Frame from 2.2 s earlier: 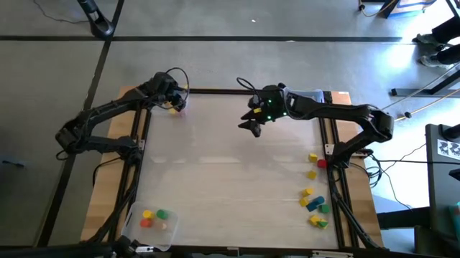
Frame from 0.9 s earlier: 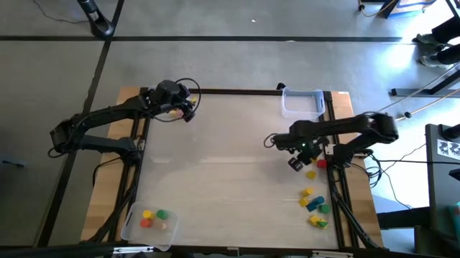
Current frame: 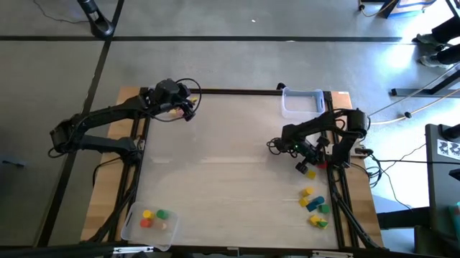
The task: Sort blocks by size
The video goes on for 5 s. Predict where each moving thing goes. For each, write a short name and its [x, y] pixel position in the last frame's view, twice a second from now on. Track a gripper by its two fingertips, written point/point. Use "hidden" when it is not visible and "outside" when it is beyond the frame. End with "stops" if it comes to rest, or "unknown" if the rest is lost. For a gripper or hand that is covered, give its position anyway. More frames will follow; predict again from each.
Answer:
red cube: [321, 163] [315, 162] hidden [271, 147] [271, 151] hidden [246, 138] [224, 117] [220, 112] [217, 111] [216, 112]
robot's left gripper: [190, 92]/[196, 101] [190, 92]/[196, 101] [190, 92]/[196, 101] [190, 92]/[196, 101] [190, 92]/[196, 101] [190, 92]/[196, 101] [205, 105]/[207, 116] [214, 108]/[214, 120] [218, 105]/[219, 118] [221, 108]/[221, 118] [221, 111]/[222, 116]
robot's right gripper: [323, 164]/[323, 164] [314, 162]/[314, 162] [277, 148]/[277, 148] [270, 140]/[271, 137] [270, 151]/[273, 139] [270, 148]/[271, 142] [244, 140]/[245, 135] [221, 121]/[221, 116] [217, 113]/[217, 108] stops

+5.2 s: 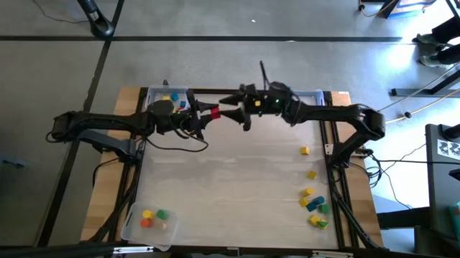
red cube: [215, 113] [202, 106] [190, 100] [177, 94] [176, 100] [175, 105] hidden [175, 105] stops
robot's left gripper: [219, 107]/[220, 113] [200, 85]/[203, 91] [180, 82]/[184, 86] [173, 96]/[177, 100] [172, 94]/[179, 99] [191, 95]/[196, 103] [206, 114]/[209, 123] [215, 133]/[216, 143] [219, 142]/[219, 152] stops
robot's right gripper: [220, 111]/[219, 101] [237, 103]/[242, 92] [239, 108]/[244, 97] [240, 110]/[245, 99] [242, 111]/[247, 100] [267, 142]/[272, 131] [279, 175]/[286, 164] [296, 209]/[304, 198] [304, 223]/[313, 212] [309, 222]/[318, 212] [308, 226]/[317, 216]

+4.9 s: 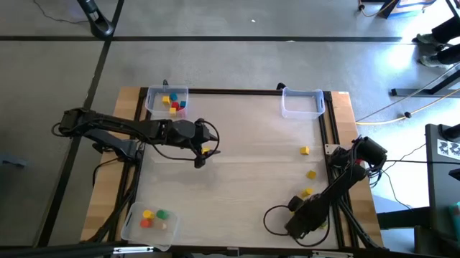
yellow cube: hidden hidden hidden [248, 154] [224, 119] [220, 118] [218, 117] [217, 115] [208, 95] hidden hidden
robot's left gripper: [219, 141]/[220, 152] [219, 141]/[220, 152] [213, 138]/[214, 149] [207, 124]/[207, 136] [207, 113]/[208, 125] [219, 112]/[218, 122] [221, 115]/[220, 121] [219, 112]/[218, 118] [194, 82]/[197, 87] [171, 89]/[176, 92] [169, 92]/[176, 98]
robot's right gripper: [308, 225]/[316, 214] [313, 224]/[317, 219] [285, 217]/[287, 211] [247, 162]/[248, 156] [220, 124]/[220, 119] [216, 119]/[214, 114] [216, 121]/[215, 116] [225, 117]/[223, 108] [235, 109]/[237, 100] [234, 113]/[237, 104] [235, 113]/[238, 105]

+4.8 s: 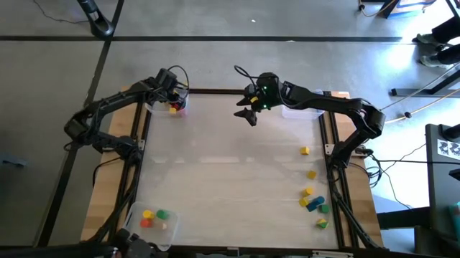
green cube: [324, 209] [324, 209] [324, 209] hidden hidden hidden hidden hidden hidden [303, 214] hidden
robot's left gripper: [169, 93]/[175, 97] [182, 93]/[189, 100] [203, 114]/[206, 124] [207, 129]/[209, 139] stops
robot's right gripper: [235, 114]/[237, 105] [246, 134]/[249, 124] [263, 182]/[266, 170] [291, 212]/[298, 201] [315, 215]/[322, 210] [325, 208]/[325, 208] [314, 216]/[314, 216] [289, 200]/[289, 200] [305, 213]/[305, 213] [305, 213]/[305, 213] [286, 195]/[286, 195]

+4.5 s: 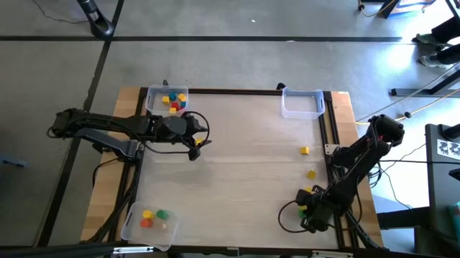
green cube: [303, 214] hidden hidden [282, 188] hidden hidden hidden hidden [229, 123] [229, 126] [225, 123]
robot's left gripper: [208, 131]/[211, 141] [208, 131]/[211, 141] [208, 131]/[211, 141] [208, 131]/[210, 141] [208, 129]/[210, 140] [209, 129]/[210, 140] [210, 129]/[210, 140] [214, 127]/[211, 137] [228, 120]/[227, 130] stops
robot's right gripper: [305, 213]/[305, 213] [286, 195]/[286, 195] [274, 168]/[275, 168] [280, 181]/[280, 180] [283, 192]/[284, 180] [281, 192]/[282, 182] [262, 175]/[263, 169] [232, 138]/[233, 133] [227, 128]/[226, 123] [227, 131]/[226, 126] [229, 134]/[226, 121]

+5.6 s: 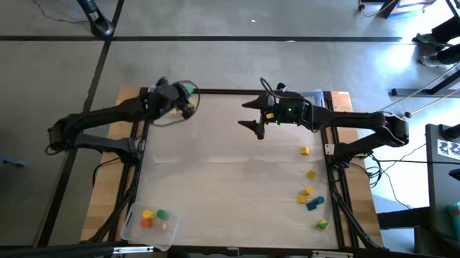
green cube: [189, 90] hidden hidden hidden hidden hidden [178, 103] stops
yellow cylinder: [307, 192] [307, 192] [307, 192] [307, 192] [307, 192] [307, 192] hidden hidden hidden [265, 178] [242, 163]
robot's left gripper: [187, 89]/[191, 94] [172, 92]/[177, 95] [171, 95]/[178, 100] [192, 100]/[197, 108] [206, 115]/[208, 124] [209, 120]/[210, 130] [211, 131]/[211, 141] [211, 141]/[211, 151] [211, 145]/[210, 155] [213, 144]/[213, 154] [220, 152]/[219, 162]
robot's right gripper: [239, 121]/[243, 105] [239, 123]/[244, 108] [240, 125]/[244, 110] [265, 136]/[271, 122] [287, 156]/[298, 147] [298, 177]/[313, 170] [303, 192]/[318, 183] [303, 194]/[313, 187] [305, 194]/[309, 190] [272, 184]/[275, 179] [237, 166]/[238, 159]

